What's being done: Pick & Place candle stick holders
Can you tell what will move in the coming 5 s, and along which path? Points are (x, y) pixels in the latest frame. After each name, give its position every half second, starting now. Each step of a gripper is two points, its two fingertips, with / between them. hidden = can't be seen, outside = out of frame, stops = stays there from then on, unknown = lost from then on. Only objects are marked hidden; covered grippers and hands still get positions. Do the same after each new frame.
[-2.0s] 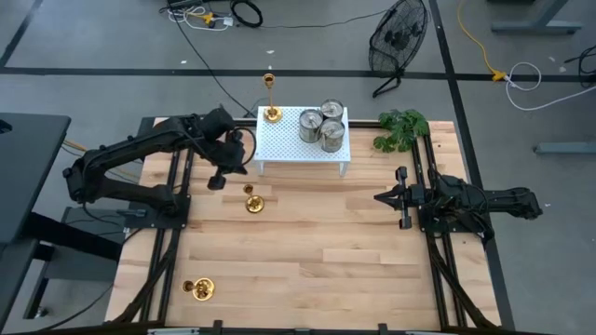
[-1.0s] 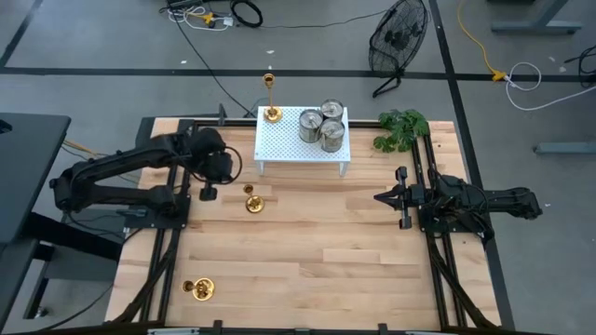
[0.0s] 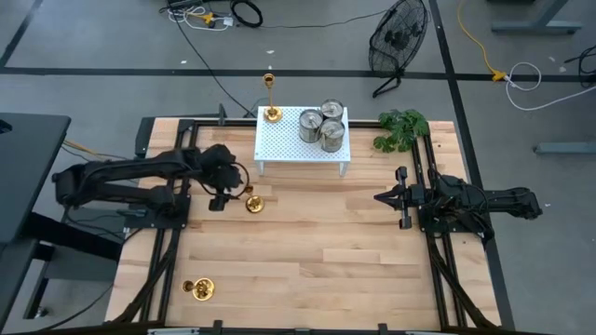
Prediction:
robot's left gripper: (243, 183)/(240, 199) (252, 187)/(249, 201) (258, 187)/(254, 201) (257, 190)/(252, 204) (257, 188)/(252, 202) (257, 187)/(252, 201) (258, 187)/(253, 201) (258, 186)/(254, 200) (258, 186)/(254, 200) (260, 185)/(256, 199) (263, 183)/(260, 197)

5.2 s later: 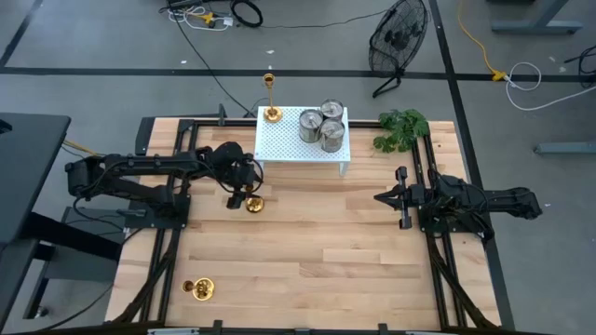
robot's left gripper: (263, 183)/(260, 197) (263, 183)/(260, 197) (263, 183)/(260, 197) (263, 183)/(260, 198) (260, 186)/(257, 200) (259, 185)/(256, 199) (252, 184)/(249, 198) (250, 190)/(247, 204) (252, 190)/(250, 204) (255, 194)/(253, 206) (256, 196)/(255, 207)

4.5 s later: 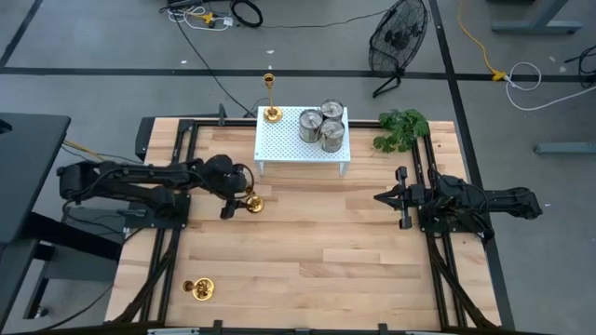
gold candlestick holder: (252, 199) (252, 199) (252, 199) (252, 199) (252, 198) (252, 198) (252, 198) (258, 194) (264, 189) (265, 165) (266, 143)
robot's left gripper: (255, 194)/(253, 206) (256, 196)/(255, 207) (256, 197)/(255, 203) (256, 196)/(255, 200) (256, 197)/(256, 199) (256, 197)/(256, 199) (256, 197)/(256, 199) (260, 193)/(260, 195) (266, 186)/(266, 188) (267, 162)/(267, 164) (268, 141)/(269, 143)

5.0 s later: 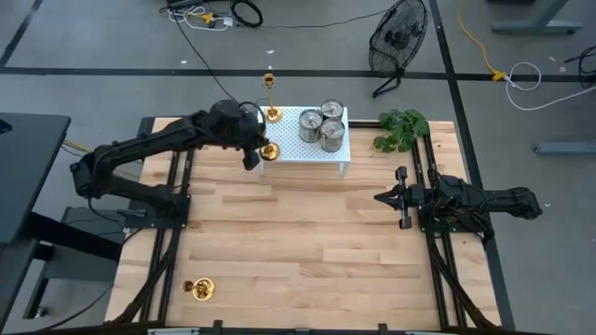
gold candlestick holder: (266, 143) (268, 133) (269, 123) stops
robot's left gripper: (268, 141)/(269, 143) (271, 131)/(271, 133) (270, 121)/(271, 123) (270, 118)/(271, 120) (272, 120)/(273, 122) (273, 119)/(274, 121) (271, 116)/(274, 121) (269, 111)/(273, 120) (261, 120)/(266, 129) (268, 137)/(271, 145) (269, 163)/(269, 170)

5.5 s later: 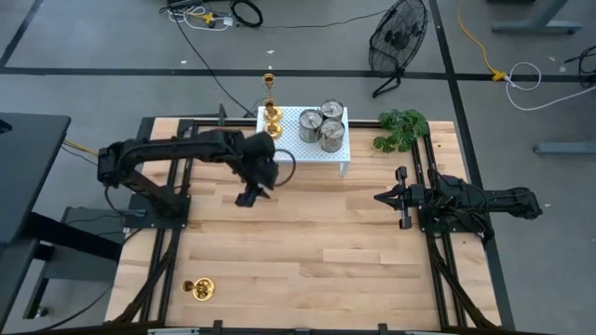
robot's left gripper: (272, 188)/(269, 196) (258, 213)/(252, 220) (237, 236)/(229, 242) (214, 244)/(201, 251) (211, 254)/(193, 261) (208, 264)/(189, 272) (207, 275)/(188, 282) (208, 281)/(188, 289) (209, 285)/(190, 294) stops

